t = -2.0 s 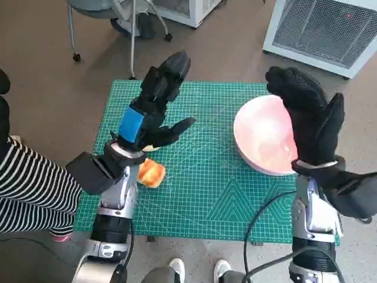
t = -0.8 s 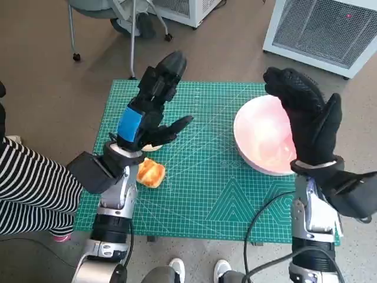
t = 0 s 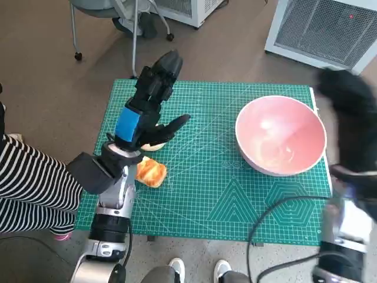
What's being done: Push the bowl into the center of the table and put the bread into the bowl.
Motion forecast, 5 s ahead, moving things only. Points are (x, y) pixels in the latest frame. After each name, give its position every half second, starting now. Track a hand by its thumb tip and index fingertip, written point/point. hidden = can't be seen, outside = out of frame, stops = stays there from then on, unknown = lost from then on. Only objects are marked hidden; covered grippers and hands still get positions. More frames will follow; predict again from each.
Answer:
pink bowl: (279, 136) (279, 136) (279, 136) (279, 136) (273, 136) (260, 137) (242, 139) (230, 142) (228, 142) stops
left robot hand: (189, 117)/(176, 52) (187, 117)/(174, 54) (187, 116)/(174, 54) (185, 115)/(172, 53) (182, 115)/(169, 53) (180, 116)/(168, 53) (179, 116)/(166, 54) (178, 116)/(165, 54) (180, 116)/(167, 54) (183, 117)/(171, 54) (191, 119)/(184, 50)
right robot hand: (376, 99)/(321, 73) outside outside (376, 115)/(371, 103) (365, 113)/(343, 104) (347, 106)/(317, 100) (325, 99)/(296, 94) (312, 92)/(283, 86) (325, 82)/(289, 72) (334, 79)/(289, 63) (323, 100)/(263, 76)

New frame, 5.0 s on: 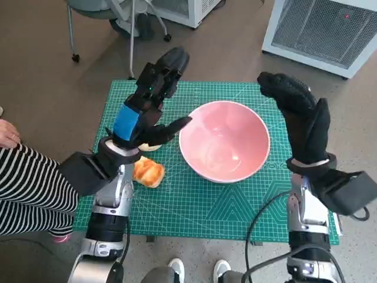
long golden bread loaf: (141, 169) (141, 169) (141, 169) (141, 169) (141, 169) (141, 169) (141, 169) (141, 169) (141, 170) (139, 176) (137, 181)
left robot hand: (191, 119)/(184, 50) (160, 132)/(170, 62) (140, 148)/(163, 85) (127, 166)/(160, 115) (118, 182)/(159, 141) (125, 187)/(163, 151) (130, 190)/(165, 157) (130, 190)/(165, 160) (130, 190)/(165, 163) (129, 191)/(159, 172) (128, 192)/(156, 176)
right robot hand: (323, 100)/(263, 76) (323, 101)/(260, 77) (324, 101)/(259, 77) (324, 101)/(260, 78) (325, 102)/(261, 78) (327, 102)/(263, 78) (329, 103)/(265, 78) stops

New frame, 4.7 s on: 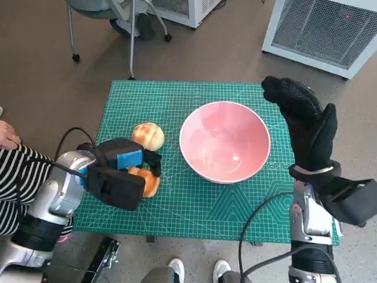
long golden bread loaf: (138, 179) (137, 183) (137, 186) stops
left robot hand: (129, 192)/(157, 175) (128, 192)/(155, 176) (127, 192)/(153, 177) (127, 193)/(154, 176) (124, 197)/(158, 171) (124, 198)/(160, 168) (125, 199)/(161, 166) (126, 200)/(159, 170) (128, 199)/(158, 177) (129, 199)/(157, 180) (129, 198)/(156, 181)

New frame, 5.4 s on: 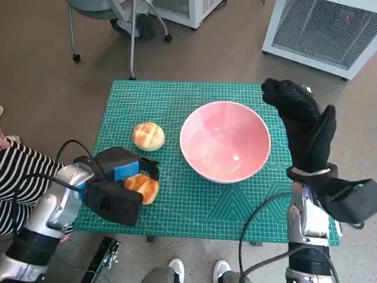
long golden bread loaf: (138, 185) (141, 172) (145, 146) (165, 131) (210, 115) (225, 120) hidden (226, 148) stops
left robot hand: (130, 196)/(156, 179) (131, 182)/(159, 165) (137, 159)/(167, 136) (156, 145)/(188, 120) (199, 128)/(235, 106) (216, 132)/(249, 113) (219, 137)/(253, 115) (209, 137)/(249, 104) (187, 127)/(229, 78) (150, 119)/(187, 60) (142, 130)/(173, 76)
right robot hand: (331, 107)/(266, 82) (333, 107)/(267, 83) (333, 107)/(267, 83) (338, 107)/(271, 83) (341, 112)/(274, 87) (350, 118)/(282, 89) (353, 122)/(286, 91) (354, 124)/(288, 91) (351, 124)/(287, 91) (349, 123)/(284, 92) (345, 121)/(280, 93)

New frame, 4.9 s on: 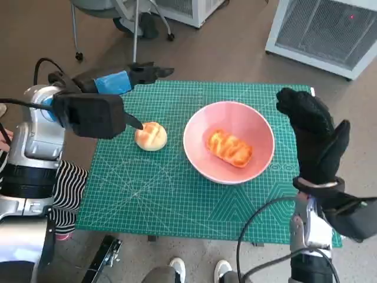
round bread bun: (148, 137) (148, 137) (148, 137) (148, 137) (150, 126) (152, 116) (154, 106) (175, 113) (196, 121) (214, 134) (216, 165)
left robot hand: (142, 127)/(173, 71) (144, 141)/(171, 95) (147, 151)/(168, 110) (150, 153)/(166, 120) (149, 143)/(167, 112) (149, 133)/(168, 104) (148, 123)/(170, 97) (168, 129)/(193, 105) (188, 134)/(216, 113) (205, 142)/(236, 120) (206, 158)/(246, 123)
right robot hand: (346, 121)/(281, 93) (342, 119)/(277, 93) (348, 119)/(281, 91) (354, 121)/(286, 93) (354, 121)/(286, 93) (354, 122)/(286, 93) (353, 122)/(286, 93) (356, 122)/(288, 92) (358, 122)/(289, 92) (362, 122)/(292, 91) (370, 120)/(297, 87)

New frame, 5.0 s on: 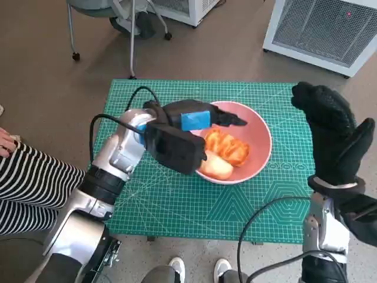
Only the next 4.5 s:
left robot hand: (206, 158)/(246, 123) (210, 144)/(244, 87) (205, 114)/(214, 48) (194, 105)/(198, 35) (187, 110)/(192, 44) (183, 111)/(190, 48) (178, 111)/(186, 48) (175, 112)/(183, 48) (172, 113)/(180, 52) (172, 114)/(180, 52)
right robot hand: (370, 120)/(297, 87) (376, 111)/(308, 75) (376, 95)/(310, 56) (373, 83)/(300, 51) (358, 83)/(290, 54) (352, 83)/(285, 55) (344, 84)/(280, 58) (338, 85)/(276, 60) (334, 85)/(273, 61) (331, 85)/(270, 61)

